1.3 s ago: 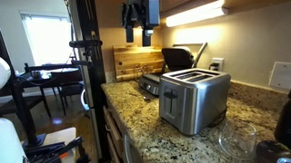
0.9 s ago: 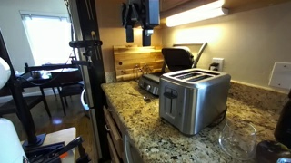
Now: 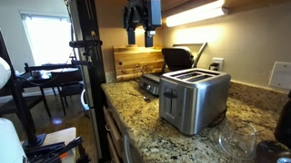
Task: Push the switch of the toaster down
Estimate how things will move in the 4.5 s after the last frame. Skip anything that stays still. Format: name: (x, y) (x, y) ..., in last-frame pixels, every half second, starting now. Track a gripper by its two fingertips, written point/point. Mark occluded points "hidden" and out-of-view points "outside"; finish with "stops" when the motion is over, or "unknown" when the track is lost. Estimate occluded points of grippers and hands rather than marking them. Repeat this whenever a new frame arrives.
black toaster lever: (170, 95) (170, 95) (170, 95) (170, 95) (170, 95) (170, 95) (170, 97) (170, 101) (170, 106) (170, 109)
gripper: (149, 47)/(133, 45) (158, 62)/(142, 58) (166, 79)/(150, 73) (165, 80)/(149, 74) (162, 87)/(150, 82) (164, 89)/(159, 86) (166, 90)/(164, 89) (168, 97)/(167, 96) (168, 100)/(168, 100) (168, 110)/(168, 109)

